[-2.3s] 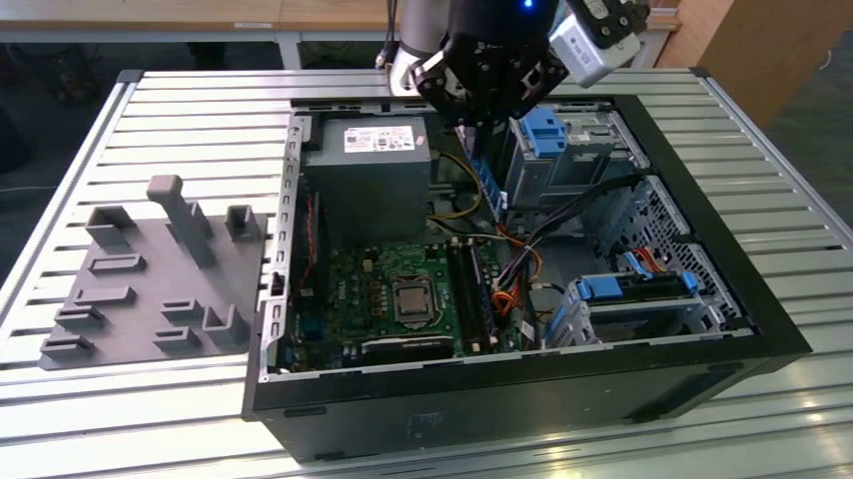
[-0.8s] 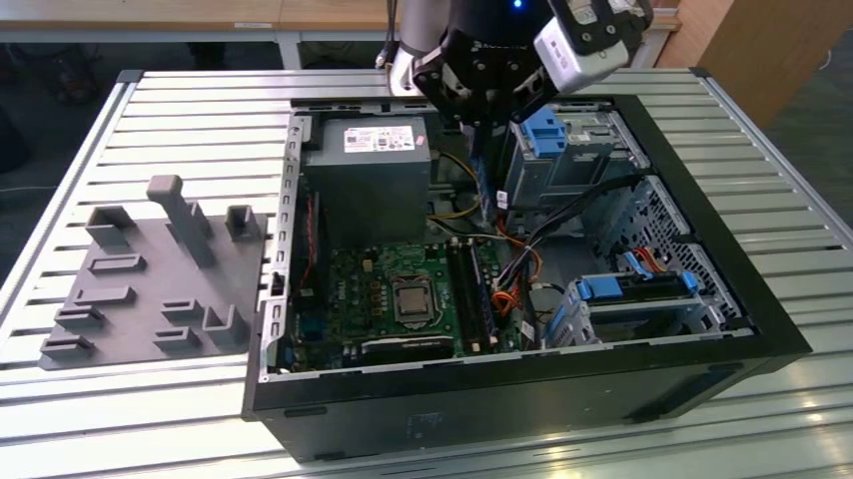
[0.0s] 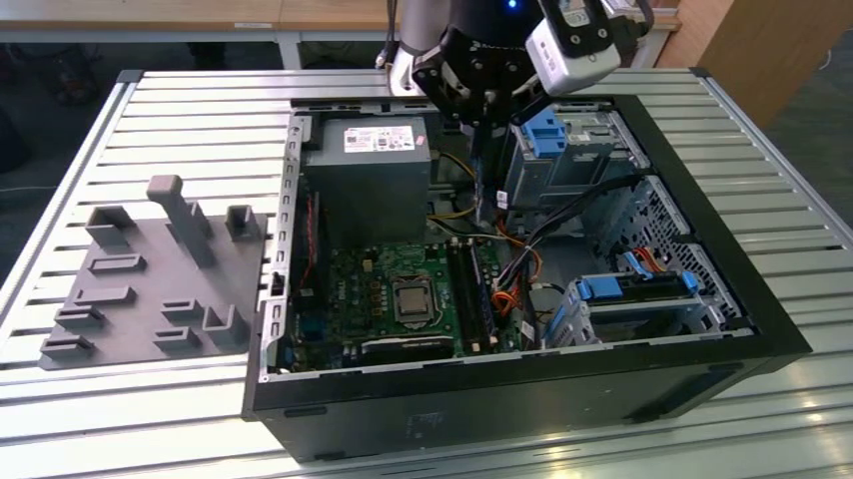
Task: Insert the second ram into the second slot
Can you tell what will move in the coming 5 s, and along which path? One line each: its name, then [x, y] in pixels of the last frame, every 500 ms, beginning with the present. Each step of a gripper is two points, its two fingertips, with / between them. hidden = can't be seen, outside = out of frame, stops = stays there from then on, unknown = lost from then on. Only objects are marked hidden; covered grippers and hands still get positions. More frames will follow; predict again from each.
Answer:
blue RAM stick: [480, 178] [480, 180] [480, 182] [480, 184] [480, 187] [480, 189] [480, 191] [480, 194] [480, 196] stops
gripper: [483, 153]/[481, 153] [482, 154]/[480, 154] [481, 155]/[479, 155] [480, 157]/[478, 157] [480, 159]/[478, 159] [480, 160]/[478, 160] [480, 162]/[478, 162] [480, 163]/[478, 163] [480, 166]/[478, 166] stops

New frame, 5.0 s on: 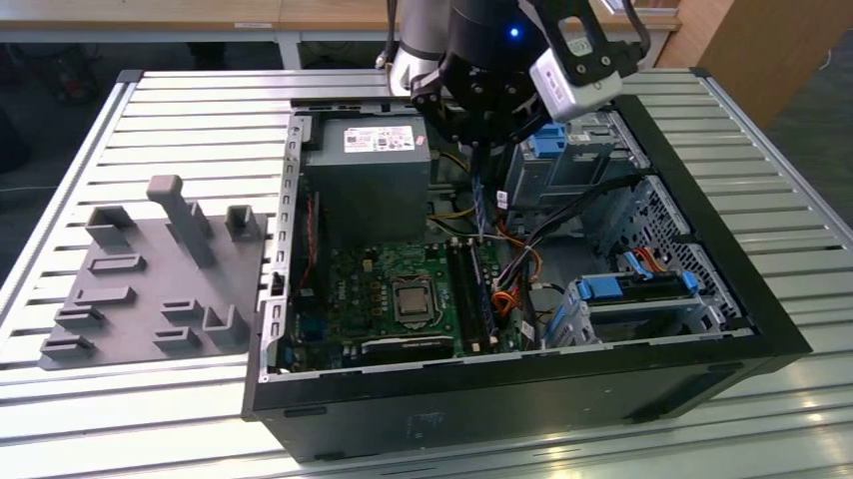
blue RAM stick: [480, 201] [479, 204] [479, 207] [479, 210] [479, 214] [478, 217] [478, 219] stops
gripper: [480, 171]/[478, 171] [480, 172]/[479, 172] [480, 174]/[479, 174] [479, 183]/[477, 183] [479, 184]/[477, 184] [479, 186]/[477, 186] stops

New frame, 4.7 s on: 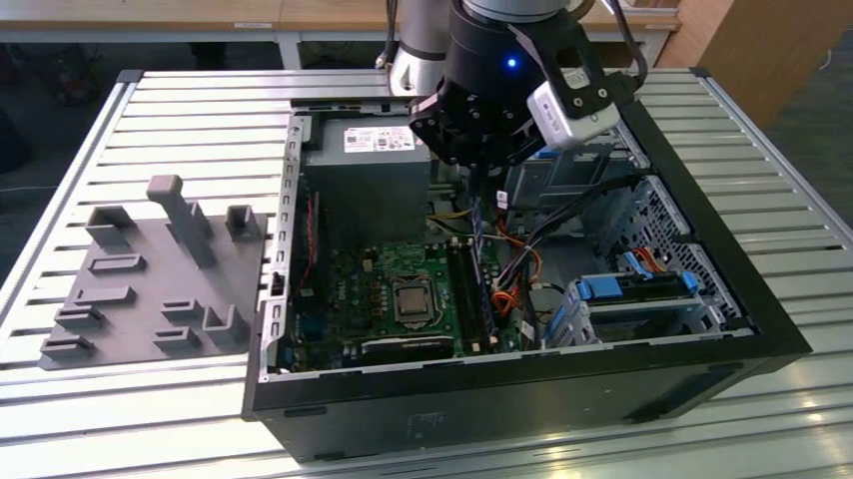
blue RAM stick: [478, 224] [478, 226] [477, 229] [477, 230] [477, 231] [477, 232] [477, 234] [477, 235] stops

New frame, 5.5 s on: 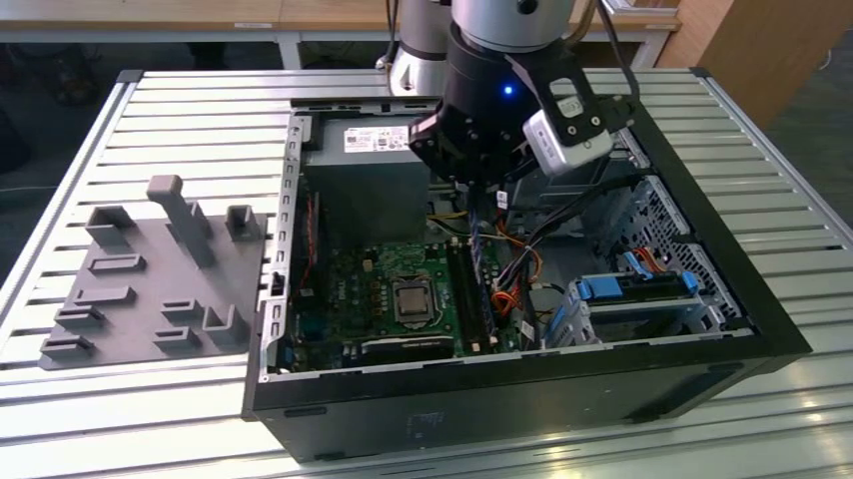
blue RAM stick: [476, 243] [475, 245] [475, 247] [475, 248] [475, 250] [474, 252] [473, 254] [473, 256] stops

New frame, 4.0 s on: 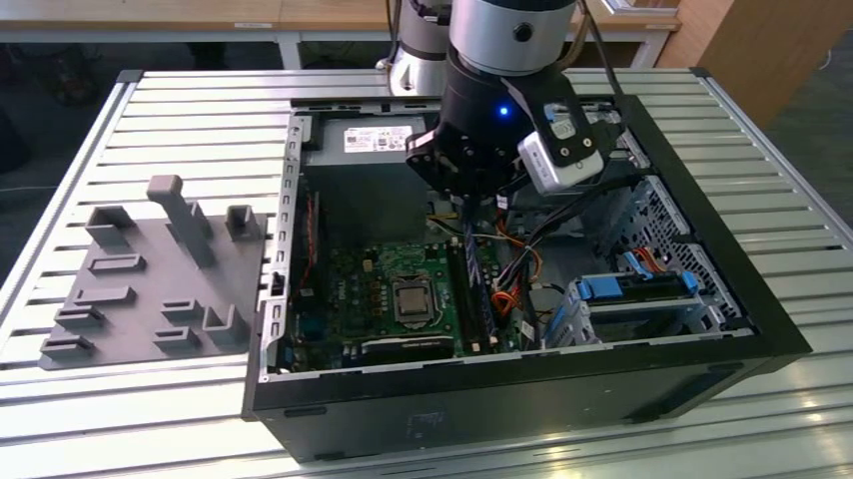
blue RAM stick: [473, 258] [473, 260] [473, 263] [473, 265] [473, 267] [473, 268] [473, 270] [473, 271] stops

